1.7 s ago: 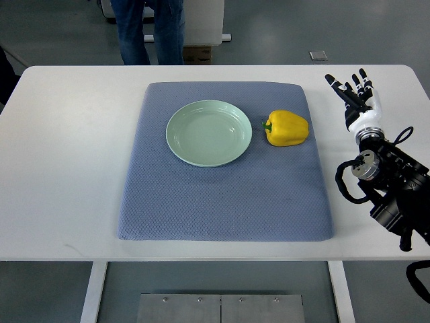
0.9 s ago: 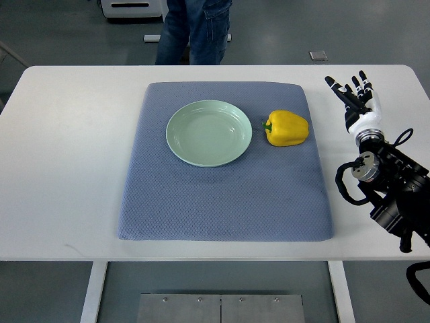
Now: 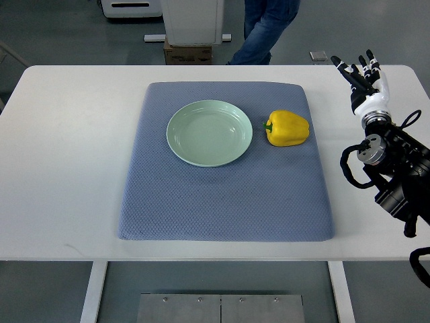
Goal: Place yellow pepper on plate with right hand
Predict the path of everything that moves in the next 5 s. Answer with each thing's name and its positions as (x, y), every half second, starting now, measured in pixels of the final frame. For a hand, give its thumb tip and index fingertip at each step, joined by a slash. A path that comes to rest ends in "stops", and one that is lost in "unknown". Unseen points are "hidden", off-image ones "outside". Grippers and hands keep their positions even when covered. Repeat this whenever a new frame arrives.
right robot hand: (333, 58)/(369, 50) (326, 63)/(362, 43) (318, 71)/(352, 39) (305, 90)/(328, 40) (289, 105)/(293, 44) (283, 122)/(273, 61) (279, 134)/(264, 76) (276, 146)/(255, 91) (283, 146)/(263, 92) (288, 150)/(268, 97) (290, 151)/(271, 99)

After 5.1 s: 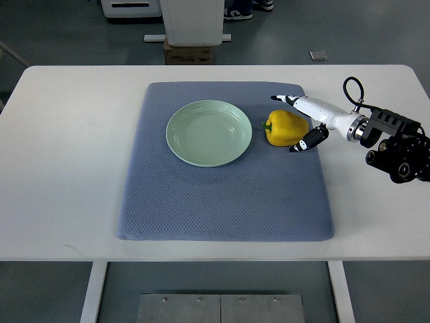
yellow bell pepper: (287, 128) (287, 128) (287, 130) (286, 130) (281, 113) (255, 111) (228, 109) (230, 115) (229, 122) (226, 128) (226, 128)
right robot hand: (290, 150)/(271, 98) (283, 152)/(264, 106) (280, 148)/(265, 115) (277, 147)/(265, 114) (274, 132)/(261, 97) (247, 130)/(234, 94) (221, 128)/(208, 92) (223, 134)/(209, 98) (225, 139)/(209, 96) (223, 126)/(214, 67) (212, 86)/(227, 22)

